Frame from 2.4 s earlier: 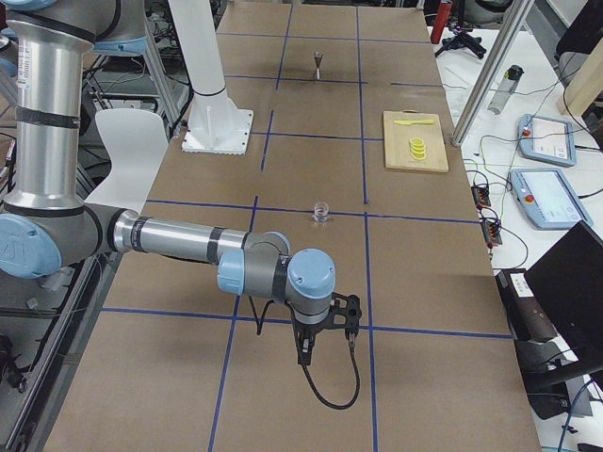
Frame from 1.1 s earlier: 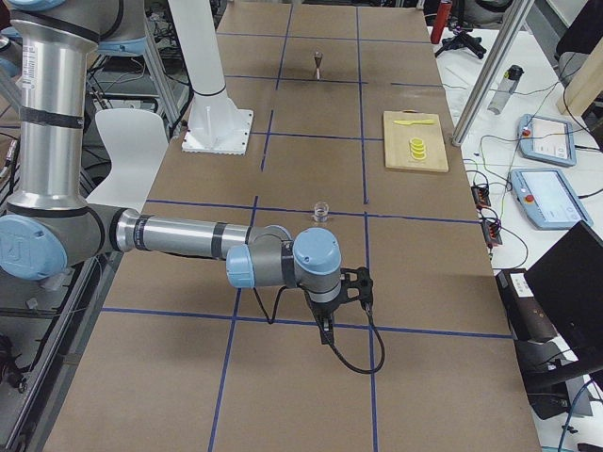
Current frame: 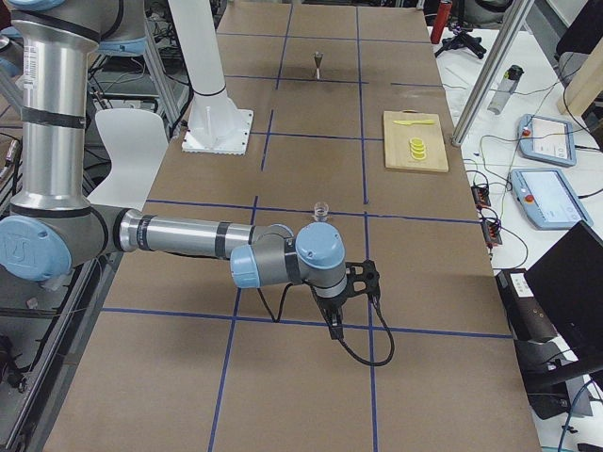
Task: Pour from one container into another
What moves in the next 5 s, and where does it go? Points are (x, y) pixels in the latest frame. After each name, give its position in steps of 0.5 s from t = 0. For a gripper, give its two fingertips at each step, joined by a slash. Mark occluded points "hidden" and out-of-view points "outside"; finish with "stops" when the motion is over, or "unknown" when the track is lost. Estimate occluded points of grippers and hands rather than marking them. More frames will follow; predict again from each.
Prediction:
robot's left gripper: outside outside outside/(351, 3) outside outside outside outside/(340, 4) (331, 18)/(329, 26) (325, 35)/(321, 44) (320, 45)/(317, 54) (318, 48)/(314, 58)

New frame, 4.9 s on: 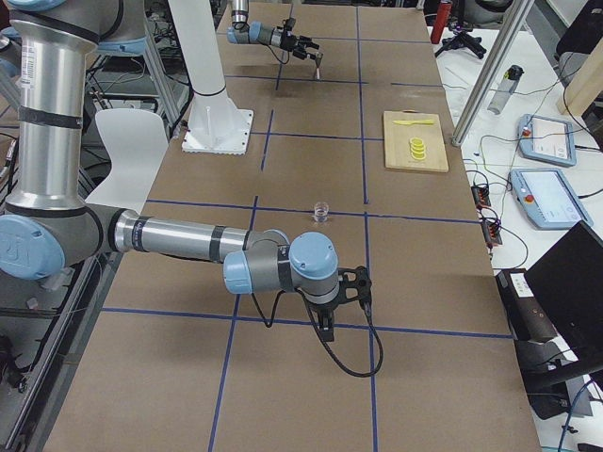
robot's left gripper: (318, 47)/(315, 57) (318, 53)/(314, 63) (318, 54)/(314, 64) (317, 55)/(313, 66) (318, 57)/(313, 67) (320, 56)/(316, 67) (320, 58)/(316, 69) (320, 61)/(317, 70) stops

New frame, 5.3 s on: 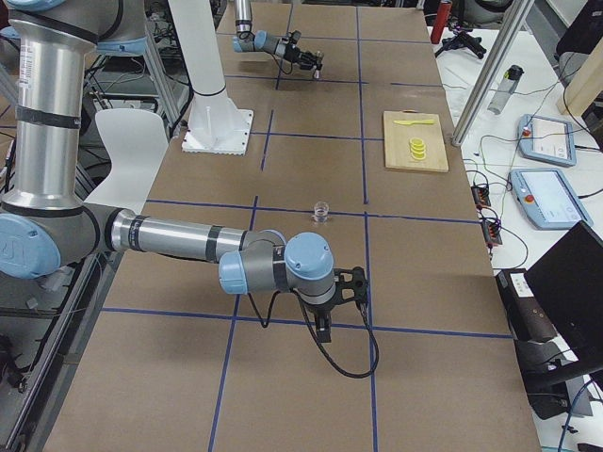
steel jigger: (318, 65) (321, 63) (323, 60) (326, 58) (328, 67) (331, 78) (332, 88) (330, 96) (329, 99) stops
robot's left gripper: (321, 66)/(320, 68) (321, 64)/(320, 66) (322, 61)/(320, 63) (329, 60)/(326, 63) (334, 72)/(330, 74) (333, 87)/(328, 88) (334, 97)/(329, 97) (333, 104)/(328, 105) stops
robot's right gripper: (323, 299)/(325, 334) (323, 298)/(326, 333) (323, 298)/(326, 333) (324, 298)/(326, 333) (324, 298)/(326, 333) (326, 296)/(328, 331) (328, 295)/(331, 329) (329, 294)/(332, 328) (333, 282)/(335, 316) (338, 226)/(337, 256) (329, 176)/(323, 201)

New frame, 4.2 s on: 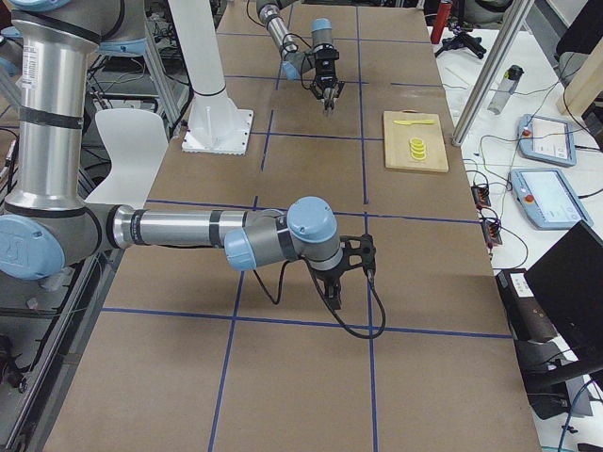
robot's right gripper: (336, 262)/(337, 295) (335, 197)/(332, 225) (325, 170)/(319, 194) (319, 171)/(314, 192) (318, 182)/(315, 203) (313, 186)/(310, 206) (312, 181)/(310, 202) (312, 186)/(310, 206) (315, 195)/(312, 214) (315, 201)/(313, 220) (316, 200)/(314, 219)

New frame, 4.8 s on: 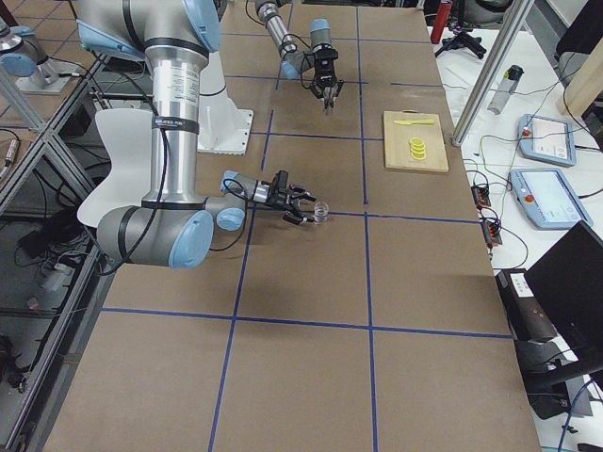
small clear glass cup: (321, 212) (321, 212) (321, 212) (321, 212) (321, 211) (322, 210) (322, 208) (325, 201) (327, 189) (330, 160) (333, 131)
robot's right gripper: (316, 201)/(314, 220) (317, 202)/(315, 220) (322, 206)/(319, 225) (324, 208)/(321, 226) (325, 211)/(323, 225) (325, 213)/(324, 223) (326, 209)/(325, 219) (329, 202)/(329, 211) (331, 187)/(332, 197) (333, 161)/(335, 169) (337, 132)/(340, 139)

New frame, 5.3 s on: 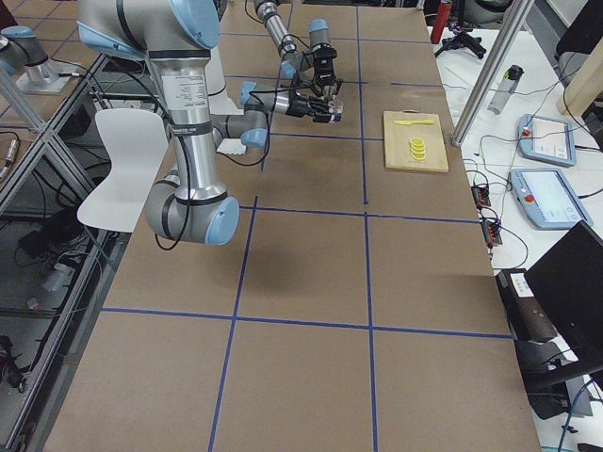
small clear glass cup: (335, 111) (339, 112) (341, 111) (341, 108) (341, 104) (341, 99) (336, 96) (333, 95) stops
robot's right gripper: (338, 112)/(341, 118) (341, 104)/(344, 108) (343, 117)/(346, 121) (343, 111)/(346, 114) (342, 109)/(346, 111) (344, 102)/(347, 103) (338, 100)/(342, 99) (333, 100)/(337, 99) stops

